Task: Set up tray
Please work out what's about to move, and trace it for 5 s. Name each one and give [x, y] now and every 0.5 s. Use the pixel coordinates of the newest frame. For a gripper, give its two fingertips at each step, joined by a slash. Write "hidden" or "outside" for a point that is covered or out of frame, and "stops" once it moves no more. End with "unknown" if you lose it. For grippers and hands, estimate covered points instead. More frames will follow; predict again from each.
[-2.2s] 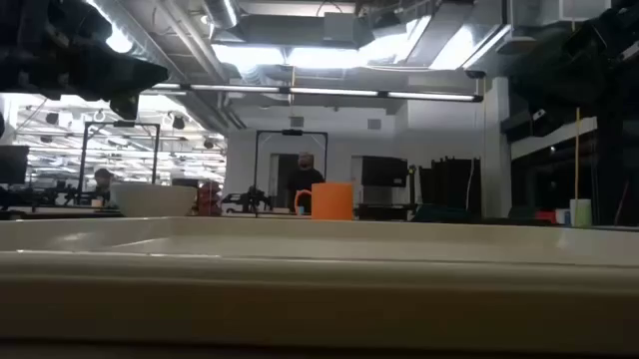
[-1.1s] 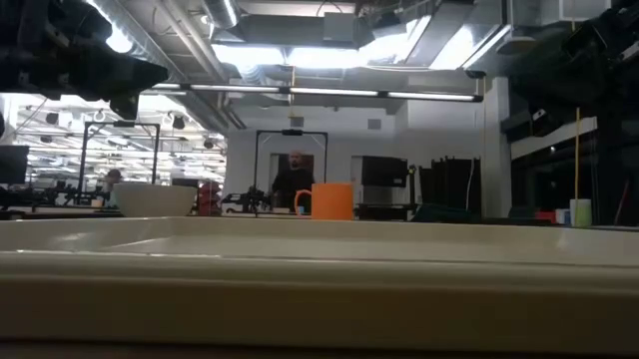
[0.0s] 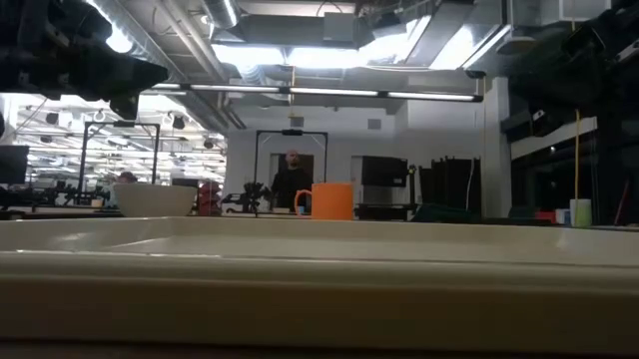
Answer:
left gripper: [168, 71]/[167, 77] [163, 18]/[162, 24] [138, 0]/[140, 0] outside outside [136, 8]/[140, 6] [162, 69]/[166, 67] [192, 109]/[196, 107] [212, 107]/[217, 104] [229, 96]/[234, 93] [242, 87]/[247, 84]
right gripper: [501, 64]/[503, 70] [496, 48]/[498, 53] [509, 28]/[511, 33] [513, 15]/[515, 18] [516, 3]/[519, 3] outside [429, 26]/[431, 30] [425, 37]/[427, 42] [422, 73]/[426, 78] [419, 106]/[423, 110] [404, 102]/[409, 106]

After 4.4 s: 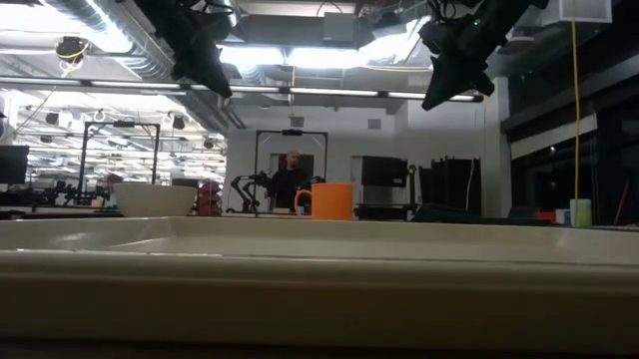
left gripper: [227, 98]/[232, 95] [239, 88]/[244, 85] [252, 79]/[257, 76] [264, 79]/[269, 76] [271, 116]/[276, 113] [278, 153]/[283, 150] [292, 159]/[297, 156] [293, 187]/[301, 185] [294, 197]/[303, 195] [298, 201]/[304, 199] [296, 193]/[301, 191]
right gripper: [421, 107]/[426, 111] [407, 103]/[412, 107] [393, 100]/[397, 104] [381, 97]/[385, 101] outside outside outside outside outside outside outside

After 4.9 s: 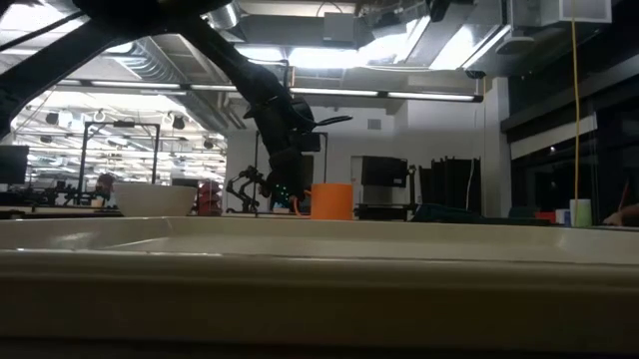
orange mug: [329, 202] [318, 161] [308, 120] [274, 129] [239, 171] [231, 187] [227, 192] [228, 192] [223, 194] stops
left gripper: [299, 201]/[304, 199] [286, 162]/[291, 159] [274, 122]/[279, 119] [234, 127]/[240, 124] [196, 159]/[203, 156] [184, 181]/[193, 178] [182, 188]/[190, 185] [184, 180]/[197, 182] [177, 179]/[196, 182] [163, 172]/[189, 174] [158, 147]/[180, 147]

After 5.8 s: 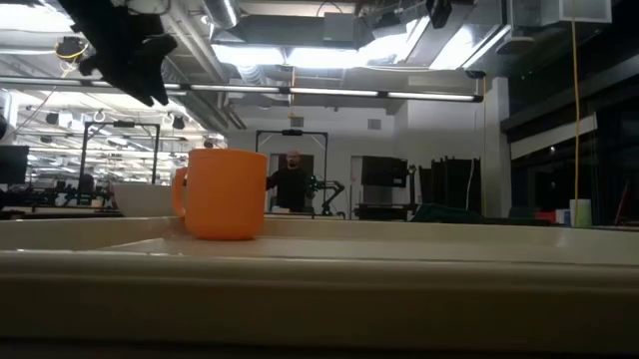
left gripper: [151, 106]/[166, 105] [143, 112]/[163, 112] [134, 118]/[159, 120] [128, 126]/[157, 129] [130, 143]/[160, 145] [132, 159]/[162, 161] [134, 173]/[163, 174] [137, 173]/[162, 173] [131, 171]/[156, 172] [141, 167]/[167, 168] [232, 148]/[253, 137]

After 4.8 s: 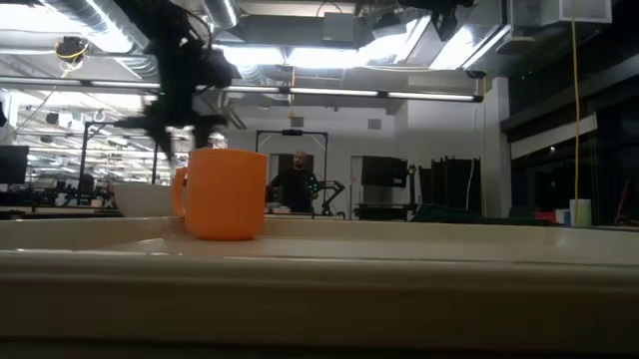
left gripper: [172, 164]/[197, 164] [265, 108]/[281, 92] [314, 67]/[323, 45] [333, 123]/[345, 103] [360, 168]/[370, 142] [357, 155]/[370, 131] [346, 80]/[353, 54] [319, 47]/[330, 32] [299, 41]/[308, 33] [267, 35]/[274, 30] [232, 29]/[238, 25]
right gripper: [398, 2]/[400, 6] [400, 14]/[403, 19] [403, 31]/[406, 36] [400, 40]/[403, 45] [396, 47]/[399, 52] [398, 49]/[401, 54] [407, 72]/[411, 76] [402, 121]/[407, 124] [401, 125]/[406, 129] [413, 137]/[418, 141] [432, 161]/[437, 163]

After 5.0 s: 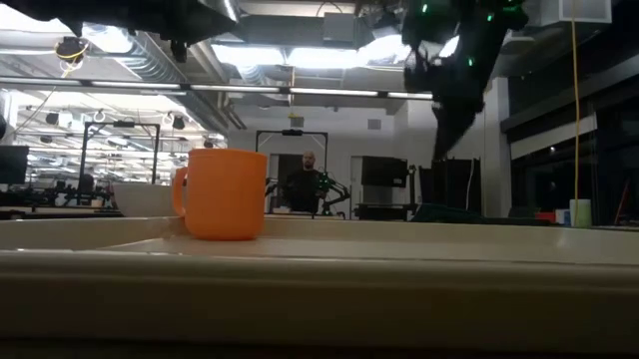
left gripper: [232, 29]/[238, 25] [231, 38]/[237, 34] [230, 49]/[235, 45] [230, 49]/[235, 45] [229, 50]/[234, 46] [229, 52]/[234, 48] [229, 53]/[234, 49] [228, 54]/[233, 50] [226, 58]/[231, 53] [225, 62]/[229, 57] [225, 63]/[229, 58]
right gripper: [432, 161]/[437, 163] [444, 207]/[450, 207] [441, 200]/[447, 200] [437, 202]/[442, 203] [436, 207]/[442, 208] [434, 210]/[440, 211] [433, 211]/[439, 212] [449, 239]/[457, 240] [452, 253]/[461, 255] [450, 258]/[458, 260] [449, 257]/[457, 259]

